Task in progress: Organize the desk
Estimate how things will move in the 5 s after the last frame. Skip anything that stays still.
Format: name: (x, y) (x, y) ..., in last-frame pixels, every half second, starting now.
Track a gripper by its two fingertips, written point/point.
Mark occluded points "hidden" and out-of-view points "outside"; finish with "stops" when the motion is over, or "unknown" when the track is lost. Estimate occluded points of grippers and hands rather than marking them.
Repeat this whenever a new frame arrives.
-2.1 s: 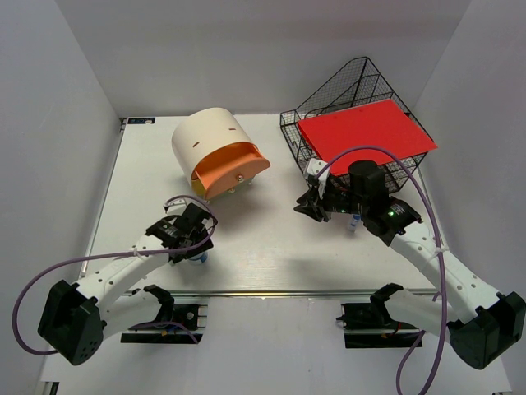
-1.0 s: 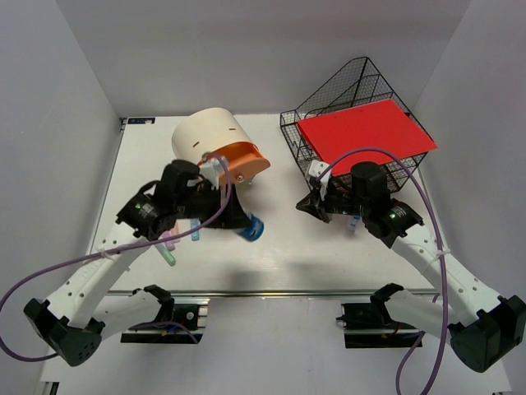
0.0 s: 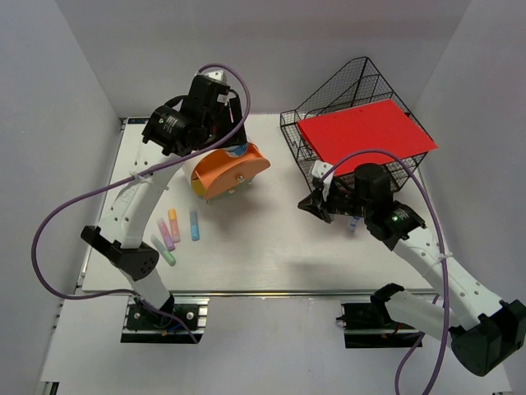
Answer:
blue and white round jar: (236, 147) (232, 159) (229, 158) (228, 156) (227, 160) (226, 162) (228, 162) stops
robot's left gripper: (219, 142)/(243, 138) (217, 152)/(241, 150) (215, 150)/(239, 148) (214, 149)/(238, 147) (214, 152)/(238, 150) (214, 160)/(237, 158) (216, 158)/(239, 156) (216, 158)/(239, 156) (214, 156)/(242, 154) (214, 146)/(244, 143) (208, 145)/(208, 145)
robot's right gripper: (298, 205)/(298, 204) (298, 205)/(299, 205) (299, 205)/(299, 205) (299, 205)/(299, 204) (300, 206)/(300, 205) (300, 206)/(300, 205) (300, 205)/(301, 205) (301, 205)/(301, 205) (301, 205)/(301, 205) (301, 206)/(301, 204) (291, 222)/(291, 222)

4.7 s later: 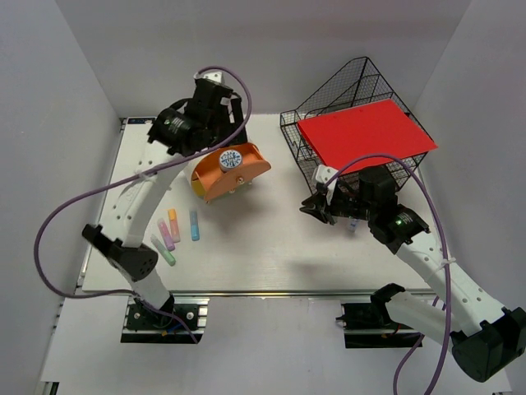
orange arched drawer: (232, 171) (232, 171) (232, 171) (232, 171) (231, 169) (229, 164) (227, 159) stops
robot's left gripper: (211, 141)/(240, 136) (206, 150)/(206, 150) (183, 158)/(214, 156) (176, 160)/(207, 158) (174, 161)/(205, 158) (173, 161)/(203, 158) (172, 160)/(202, 157) (177, 164)/(206, 160) (185, 172)/(212, 169) (223, 186)/(230, 185) (220, 193)/(238, 186)
robot's right gripper: (299, 208)/(301, 204) (283, 220)/(283, 220) (255, 210)/(255, 210) (251, 192)/(251, 192) (246, 184)/(246, 184) (241, 176)/(241, 176) (237, 165)/(237, 165) (235, 160)/(235, 160) (236, 158)/(236, 158) (258, 170)/(268, 149) (283, 151)/(283, 151)

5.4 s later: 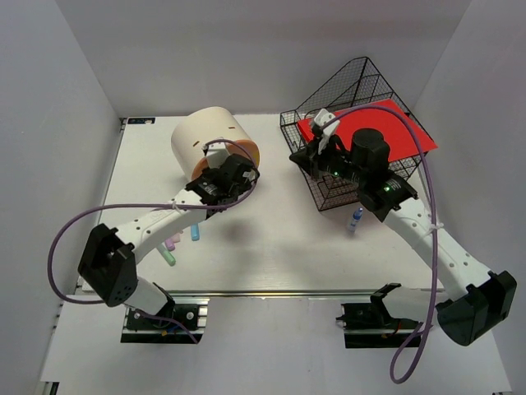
cream cylindrical drawer organizer: (215, 152) (215, 152) (215, 152) (215, 152) (217, 153) (221, 155) (227, 156) (229, 158) stops
orange arched drawer: (227, 156) (227, 156) (227, 156) (227, 156) (226, 158) (228, 161) (232, 164) stops
yellow drawer: (226, 173) (226, 173) (226, 173) (226, 173) (228, 176) (232, 181) (235, 185) (236, 188) stops
robot's left gripper: (225, 186)/(241, 179) (227, 180)/(240, 175) (223, 179)/(236, 174) (223, 179)/(233, 175) (226, 178)/(232, 176) (233, 188)/(239, 187) (237, 193)/(244, 191) (236, 197)/(243, 196) (235, 204)/(241, 203) (233, 207)/(246, 205) (229, 205)/(251, 203)
robot's right gripper: (290, 156)/(290, 156) (291, 157)/(291, 157) (293, 157)/(293, 157) (296, 154)/(296, 154) (296, 155)/(296, 155) (297, 155)/(297, 155) (297, 157)/(297, 157) (296, 157)/(296, 157) (296, 158)/(296, 158) (293, 163)/(293, 163) (277, 171)/(277, 171)

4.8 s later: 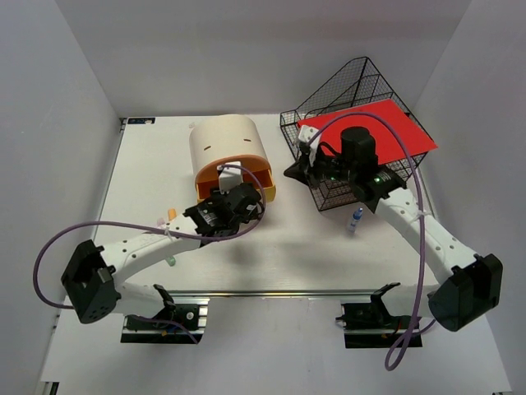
orange arched drawer: (233, 167) (233, 167) (234, 163) (236, 157) stops
yellow drawer: (235, 190) (235, 190) (238, 185) (241, 179) stops
blue highlighter: hidden hidden (194, 225) (194, 225) hidden hidden (194, 225) (194, 225) (194, 223) (193, 206) (219, 178)
robot's left gripper: (230, 206)/(251, 204) (219, 205)/(239, 203) (196, 208)/(217, 205) (191, 211)/(212, 206) (196, 218)/(220, 214) (188, 223)/(200, 218) (184, 229)/(199, 223) (184, 228)/(196, 223) (190, 226)/(196, 224) (187, 204)/(193, 202) (216, 179)/(223, 180)
robot's right gripper: (283, 173)/(283, 173) (262, 171)/(262, 171) (254, 166)/(254, 166) (252, 153)/(252, 153) (267, 168)/(274, 148) (290, 179)/(290, 179) (297, 177)/(297, 177) (299, 178)/(299, 177) stops

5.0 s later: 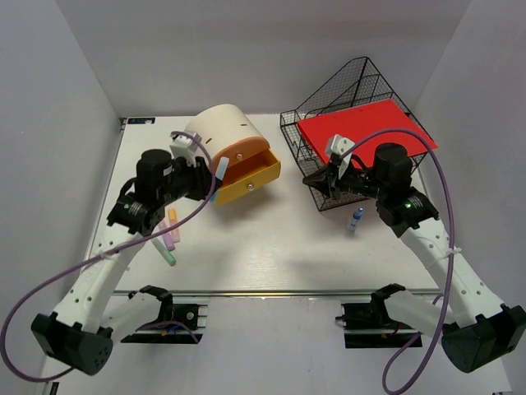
blue highlighter: (219, 179) (236, 169) hidden hidden hidden hidden hidden hidden hidden hidden hidden
robot's left gripper: (215, 180)/(221, 182) (236, 161)/(242, 166) (230, 159)/(235, 165) (229, 160)/(234, 167) (225, 160)/(234, 170) (199, 151)/(212, 156) (156, 183)/(187, 179) (125, 203)/(152, 190) (117, 212)/(141, 199) (126, 214)/(150, 203) (129, 215)/(154, 204)
robot's right gripper: (302, 180)/(302, 179) (303, 180)/(303, 180) (303, 181)/(303, 180) (304, 181)/(304, 181) (304, 180)/(304, 180) (292, 195)/(294, 186) (240, 206)/(240, 195) (199, 222)/(201, 210) (174, 227)/(189, 212) (174, 225)/(183, 218) (168, 222)/(179, 215)

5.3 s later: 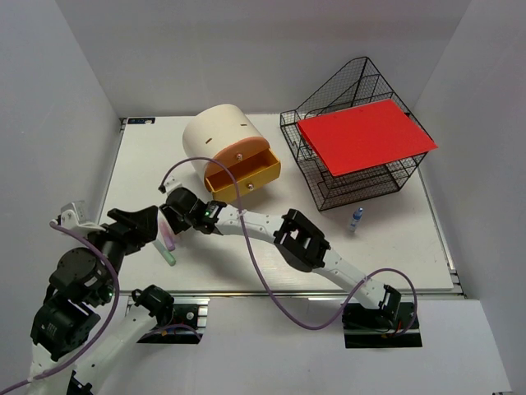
orange highlighter: (174, 225) (174, 225) hidden hidden (192, 230) (210, 204) (235, 165) (235, 174) hidden hidden hidden
robot's left gripper: (130, 216)/(154, 205) (131, 216)/(155, 205) (133, 216)/(157, 206) (137, 220)/(159, 210) (140, 220)/(163, 210) (142, 215)/(164, 206) (147, 210)/(170, 201) (152, 209)/(175, 201) (177, 213)/(200, 204) (179, 211)/(186, 208) (159, 214)/(173, 206)
robot's right gripper: (171, 224)/(181, 217) (170, 225)/(180, 218) (171, 228)/(180, 221) (185, 229)/(189, 224) (197, 241)/(199, 235) (205, 213)/(206, 207) (237, 167)/(237, 160) (243, 171)/(241, 165) (243, 168)/(242, 165) (273, 193)/(273, 190) (287, 199)/(287, 192)

